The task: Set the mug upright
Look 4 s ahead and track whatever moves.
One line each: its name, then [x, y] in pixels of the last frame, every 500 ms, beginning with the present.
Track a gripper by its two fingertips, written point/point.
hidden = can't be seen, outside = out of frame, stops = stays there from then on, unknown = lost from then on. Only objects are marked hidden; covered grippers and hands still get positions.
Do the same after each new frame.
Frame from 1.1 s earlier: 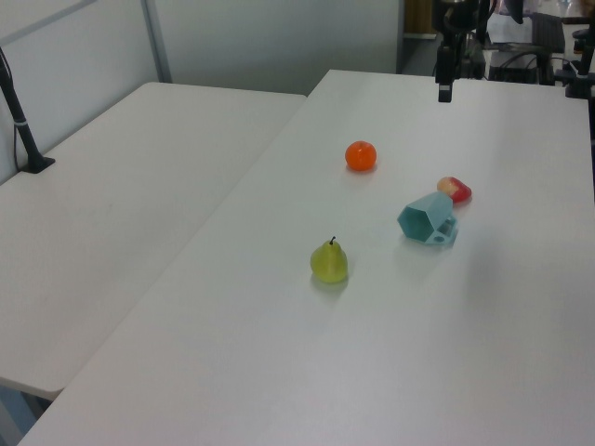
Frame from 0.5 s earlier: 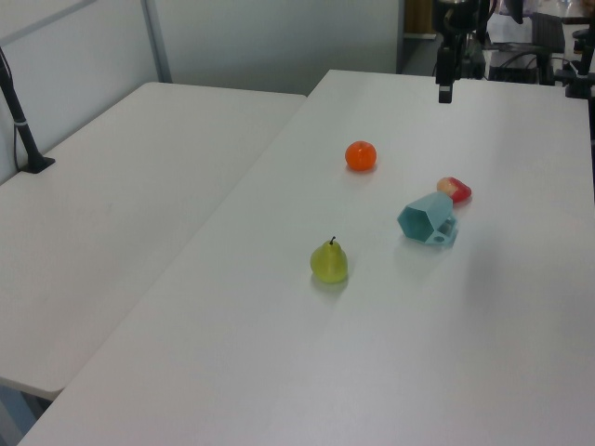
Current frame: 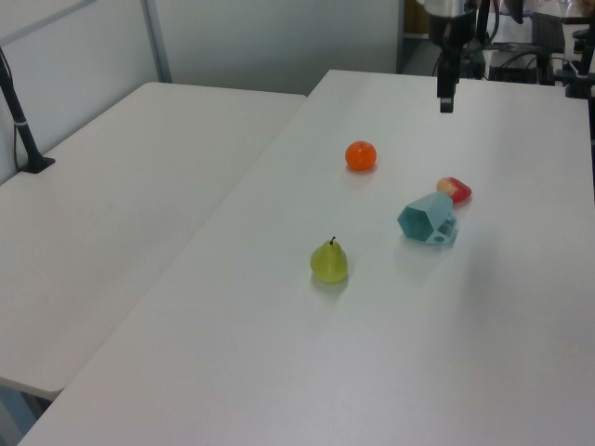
teal hexagonal mug: [428, 219] [428, 219] [428, 219] [429, 218] [433, 206] [436, 186] [426, 196] [412, 219] [413, 229]
gripper: [454, 85]/[447, 112] [441, 123]/[436, 163] [434, 174]/[429, 217] [436, 188]/[428, 226] [437, 189]/[436, 194] [441, 167]/[440, 170] [426, 175]/[426, 178] [408, 207]/[409, 209] [409, 186]/[413, 203]

